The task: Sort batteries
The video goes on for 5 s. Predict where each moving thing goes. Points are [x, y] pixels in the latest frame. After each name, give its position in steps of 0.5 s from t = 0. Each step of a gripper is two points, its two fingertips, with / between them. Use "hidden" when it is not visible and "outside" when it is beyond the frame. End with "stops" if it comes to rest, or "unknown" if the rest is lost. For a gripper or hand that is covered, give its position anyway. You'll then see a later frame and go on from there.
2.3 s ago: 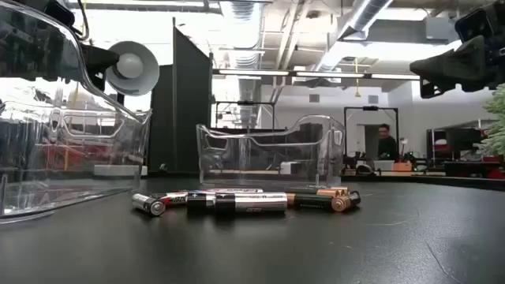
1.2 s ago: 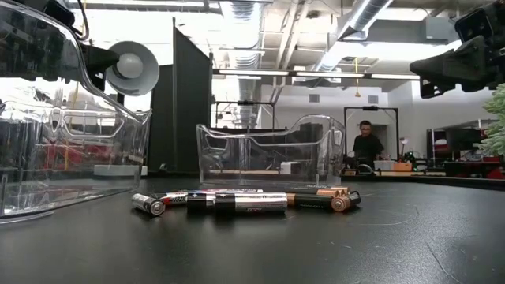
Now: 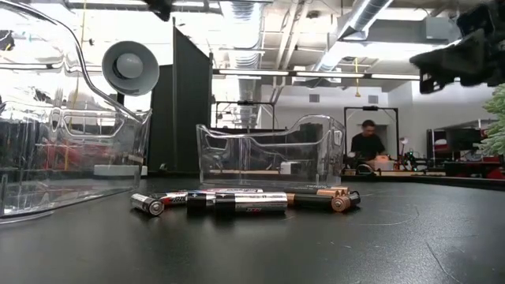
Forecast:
silver Energizer battery: [215, 194] [215, 194] [215, 194] [215, 194] [212, 194] [208, 194] [206, 194] [205, 193] [205, 193] [208, 193] [214, 178]
silver Energizer battery: [148, 204] [148, 204] [148, 204] [148, 204] [148, 204] [145, 204] [140, 205] [136, 205] stops
left gripper: [165, 20]/[168, 18] [202, 88]/[205, 87] [228, 150]/[232, 149] [217, 173]/[221, 170] [206, 190]/[211, 186] [202, 197]/[206, 192] [208, 198]/[212, 193] [215, 197]/[219, 193] [215, 197]/[219, 193] [217, 197]/[220, 193] [221, 181]/[224, 178]
right gripper: [410, 60]/[423, 92] [414, 27]/[427, 63] [416, 0]/[430, 39] [401, 0]/[423, 42] [394, 0]/[420, 45] stops

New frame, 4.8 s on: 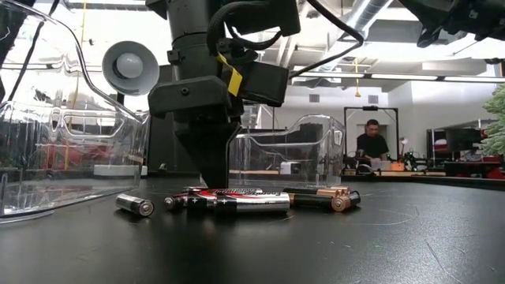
silver Energizer battery: [211, 192] [219, 155] [227, 118] [190, 91] [122, 71] [100, 121] [103, 156] [110, 182] stops
left gripper: [218, 196]/[221, 193] [226, 158]/[229, 155] [235, 120]/[238, 116] [200, 93]/[204, 90] [135, 75]/[141, 72] [111, 125]/[118, 123] [113, 148]/[123, 145] [118, 159]/[133, 155] [147, 133]/[158, 129] [176, 106]/[184, 103] [192, 84]/[200, 82]
right gripper: [394, 0]/[420, 45] [394, 0]/[420, 45] [394, 0]/[420, 45] [393, 2]/[419, 46] [393, 4]/[418, 48] [388, 8]/[413, 51] [387, 9]/[412, 51] [387, 9]/[412, 51] [370, 20]/[390, 56] [353, 31]/[368, 60] [340, 58]/[350, 78]

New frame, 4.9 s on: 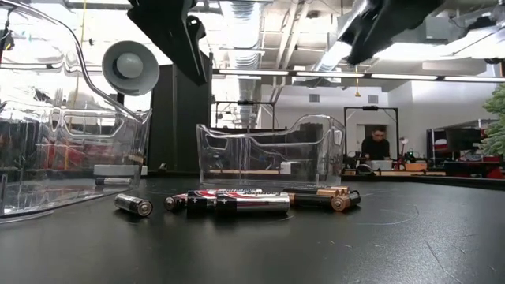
black and copper battery: [338, 194] [338, 194] [338, 194] [338, 194] [343, 194] [352, 194] [354, 194] [358, 190] [354, 160] [318, 82] [285, 21]
left gripper: [199, 85]/[205, 82] [166, 80]/[180, 81] [141, 75]/[162, 80] [127, 71]/[151, 77] [128, 71]/[153, 77] [131, 71]/[155, 77] [133, 71]/[157, 77] [133, 71]/[157, 77] [134, 71]/[157, 77] [136, 71]/[158, 77] [139, 72]/[160, 77]
right gripper: [339, 40]/[350, 63] [340, 127]/[349, 135] [339, 180]/[349, 180] [334, 184]/[350, 185] [337, 189]/[353, 188] [344, 197]/[356, 194] [348, 197]/[355, 194] [351, 193]/[357, 191] [345, 164]/[351, 161] [311, 87]/[317, 84] [279, 27]/[287, 23]

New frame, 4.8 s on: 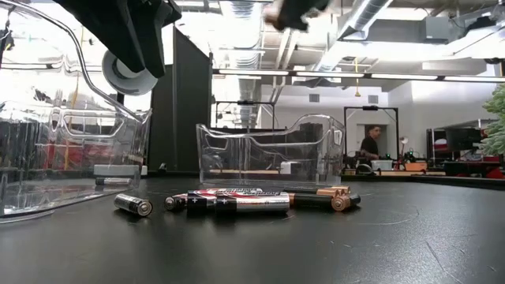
black and copper battery: [285, 21] hidden hidden [312, 84] [316, 140] [321, 157] [326, 174] [328, 181] stops
clear plastic bin: [271, 153] [271, 153] [271, 153] [271, 153] [271, 153] [276, 153] [281, 154] stops
left gripper: [138, 72]/[159, 77] [140, 73]/[161, 77] [139, 73]/[160, 76] [137, 71]/[159, 75] [138, 70]/[160, 75] [140, 70]/[161, 75] [143, 69]/[161, 74] [145, 68]/[163, 74] [156, 73]/[170, 77] [167, 79]/[178, 82] [166, 80]/[174, 81]
right gripper: [279, 27]/[287, 23] outside outside [302, 88]/[308, 85] [312, 142]/[317, 140] [314, 151]/[320, 149] [315, 159]/[322, 158] [298, 149]/[305, 148] [282, 92]/[288, 93] [318, 89]/[323, 87] [341, 160]/[336, 158]

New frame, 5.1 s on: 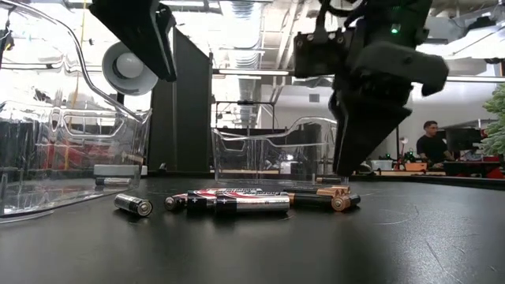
black and copper battery: [327, 192] [327, 192] [327, 192] [325, 175] [323, 148] hidden hidden [316, 11] [304, 57] [274, 103] [255, 138]
left gripper: [166, 80]/[173, 80] [151, 75]/[160, 77] [160, 70]/[170, 73] [166, 66]/[176, 70] [166, 66]/[177, 70] [168, 66]/[178, 69] [170, 65]/[180, 68] [172, 64]/[182, 67] [173, 64]/[182, 67] [175, 46]/[182, 47] [168, 25]/[173, 24]
right gripper: [343, 176]/[336, 174] [337, 197]/[331, 193] [336, 197]/[331, 193] [333, 178]/[330, 175] [331, 151]/[327, 148] outside outside [322, 19]/[327, 17] [307, 62]/[312, 60] [276, 106]/[280, 104] [256, 141]/[260, 139]

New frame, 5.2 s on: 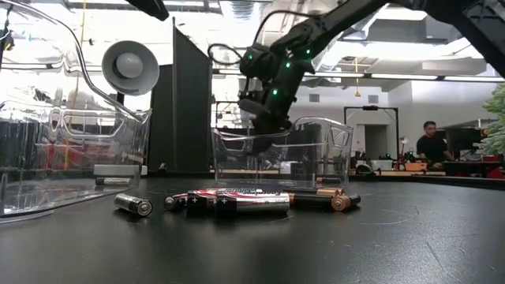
black and copper battery: [252, 155] [253, 163] [255, 171] [256, 177] stops
left gripper: [162, 20]/[166, 17] [161, 20]/[166, 17] [161, 20]/[165, 17] [161, 20]/[166, 18] [163, 21]/[168, 19] [166, 21]/[171, 20] [170, 28]/[178, 29] [177, 59]/[201, 73] [152, 133]/[193, 137] [178, 135]/[207, 139] [245, 114]/[251, 126]
right gripper: [252, 158]/[256, 156] [252, 159]/[257, 157] [252, 160]/[257, 158] [254, 151]/[259, 149] [263, 99]/[268, 98] [272, 48]/[277, 46] [284, 8]/[288, 5] [307, 14]/[310, 7] [309, 12]/[312, 4] [311, 9]/[314, 2] [311, 8]/[314, 2]

